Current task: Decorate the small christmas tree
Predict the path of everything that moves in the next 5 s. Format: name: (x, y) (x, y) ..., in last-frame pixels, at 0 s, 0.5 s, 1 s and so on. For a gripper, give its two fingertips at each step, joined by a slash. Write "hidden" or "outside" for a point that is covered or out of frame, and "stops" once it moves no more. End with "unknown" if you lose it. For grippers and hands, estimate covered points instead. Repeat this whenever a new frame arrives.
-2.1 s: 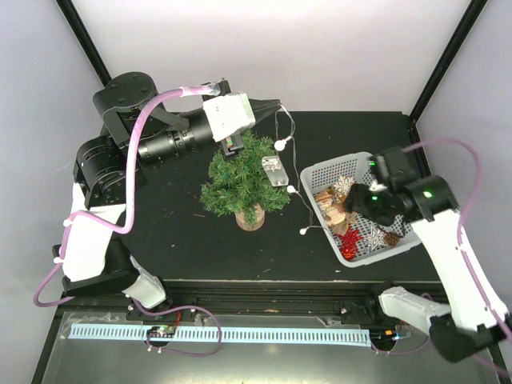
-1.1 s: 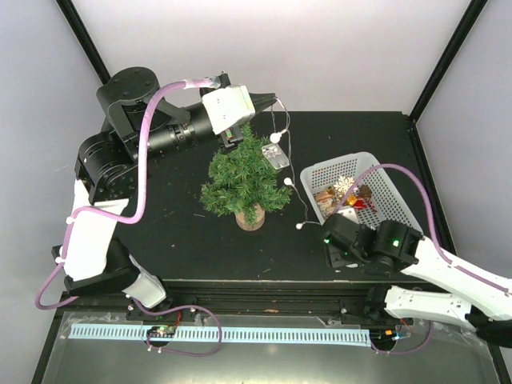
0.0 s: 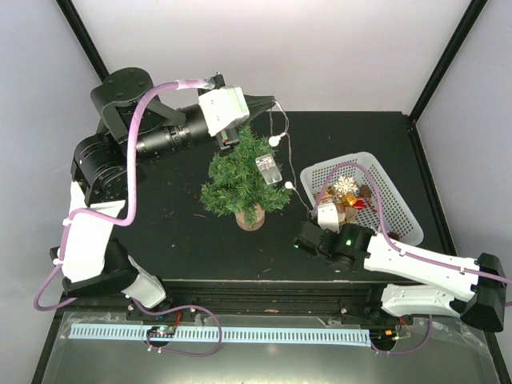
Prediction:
white string lights with battery box: (278, 162) (272, 159) (261, 162) (246, 169) (231, 176) (239, 168) (249, 137) (251, 120) (245, 102) (254, 114) (268, 137)
robot's left gripper: (273, 101)/(273, 101) (264, 100)/(264, 100) (253, 91)/(254, 92) (222, 89)/(222, 89) (167, 98)/(167, 98) (173, 112)/(173, 112) (160, 106)/(160, 106) (150, 84)/(151, 84) (141, 58)/(142, 59) (154, 94)/(155, 94) (181, 145)/(181, 145)
robot's right gripper: (313, 237)/(338, 232) (329, 220)/(329, 220) (337, 201)/(337, 201) (332, 184)/(332, 184) (325, 162)/(325, 162) (326, 119)/(326, 119) (339, 73)/(339, 73) (358, 37)/(358, 37) (371, 37)/(371, 37) (359, 78)/(359, 78) (364, 111)/(364, 111)

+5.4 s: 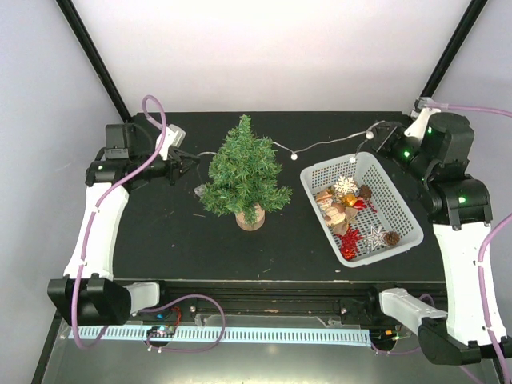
white string lights with battery box: (280, 157) (286, 159) (285, 160) (281, 166) (269, 180) (258, 183) (252, 184) stops
robot's left gripper: (198, 160)/(199, 161) (205, 164)/(206, 165) (207, 165)/(209, 167) (189, 137)/(198, 146) (198, 136)/(207, 153) (226, 181)/(229, 200) (236, 182)/(239, 202) (240, 190)/(241, 204) (243, 198)/(243, 198) stops
robot's right gripper: (376, 125)/(376, 125) (380, 137)/(380, 137) (382, 140)/(382, 140) (364, 166)/(364, 166) (309, 201)/(310, 201) (270, 199)/(270, 199) (252, 206)/(253, 206) (250, 204)/(250, 204) (247, 203)/(247, 203) (246, 202)/(247, 202) (248, 201)/(259, 197)

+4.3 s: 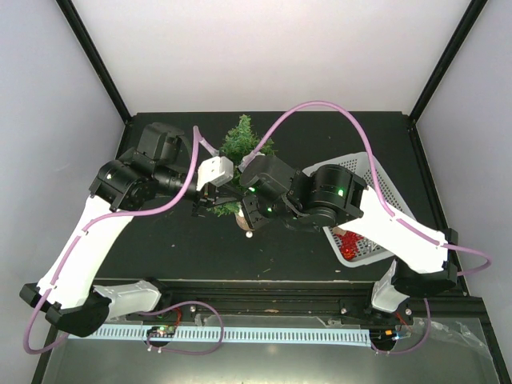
white string lights with battery box: (250, 184) (250, 184) (250, 184) (250, 182) (250, 182) (250, 182) (251, 181) (242, 178) (240, 174) (238, 171) (238, 166)
robot's left gripper: (243, 198)/(243, 198) (243, 196)/(243, 197) (243, 196)/(243, 196) (245, 187)/(245, 188) (246, 187)/(246, 187) (246, 188)/(246, 188) (233, 198)/(233, 198) (225, 189)/(225, 190) (223, 181)/(223, 182) (223, 166)/(223, 166) (226, 160)/(226, 160)
robot's right gripper: (247, 203)/(247, 203) (247, 201)/(250, 200) (251, 203)/(264, 199) (260, 228)/(270, 223) (253, 217)/(263, 212) (261, 214)/(261, 214) (275, 182)/(275, 182) (236, 156)/(236, 156) (227, 141)/(227, 141) (218, 121)/(220, 120) (217, 100)/(219, 98)

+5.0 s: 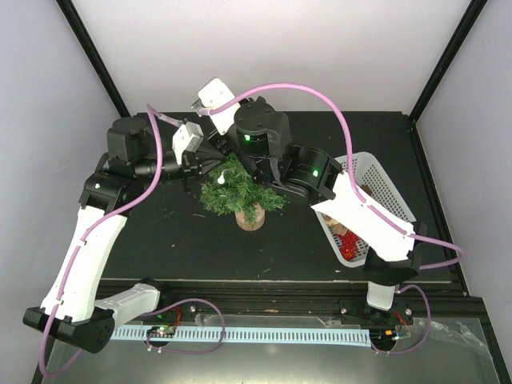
robot's left gripper: (225, 159)/(226, 159) (224, 154)/(225, 155) (226, 153)/(226, 153) (227, 150)/(227, 150) (229, 151)/(229, 151) (229, 154)/(229, 154) (229, 162)/(229, 162) (226, 165)/(227, 168) (225, 171)/(227, 175) (223, 174)/(226, 178) (220, 169)/(226, 179)
robot's right gripper: (217, 98)/(220, 96) (225, 88)/(228, 85) (238, 81)/(244, 77) (257, 83)/(263, 80) (260, 89)/(266, 85) (268, 115)/(272, 113) (284, 123)/(288, 121) (285, 127)/(293, 124) (290, 127)/(301, 123) (299, 122)/(312, 119) (305, 128)/(322, 125)

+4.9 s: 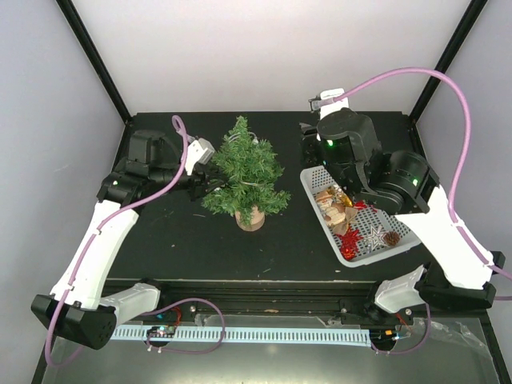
gold gift box ornament: (350, 200) (350, 200) (350, 200) (350, 200) (350, 200) (350, 200) (349, 200) (346, 201) (319, 197) (293, 194) (281, 194)
robot's left gripper: (221, 170)/(227, 179) (210, 162)/(219, 175) (182, 149)/(196, 161) (158, 157)/(177, 163) (159, 166)/(177, 173) (169, 165)/(185, 171) (169, 167)/(185, 172) (169, 166)/(185, 172) (169, 166)/(185, 172) (169, 166)/(185, 172) (168, 169)/(184, 176)
robot's right gripper: (302, 126)/(318, 123) (310, 144)/(330, 141) (326, 174)/(345, 176) (360, 193)/(375, 202) (350, 203)/(364, 212) (342, 191)/(361, 203) (343, 193)/(358, 203) (346, 198)/(353, 202) (339, 182)/(347, 186) (293, 192)/(301, 192) (274, 196)/(281, 195)

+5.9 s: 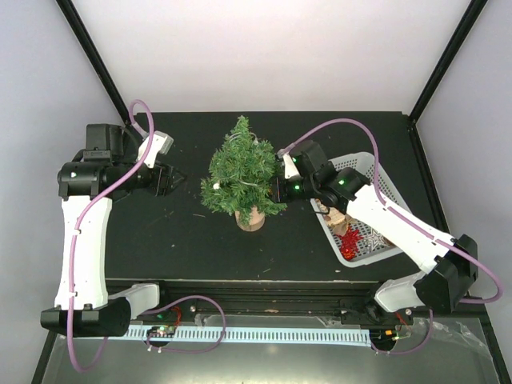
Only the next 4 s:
robot's right gripper: (262, 192)/(270, 191) (261, 192)/(274, 191) (262, 191)/(277, 189) (281, 194)/(296, 191) (330, 195)/(345, 198) (356, 197)/(369, 204) (358, 185)/(373, 195) (357, 190)/(371, 199) (364, 188)/(371, 192)

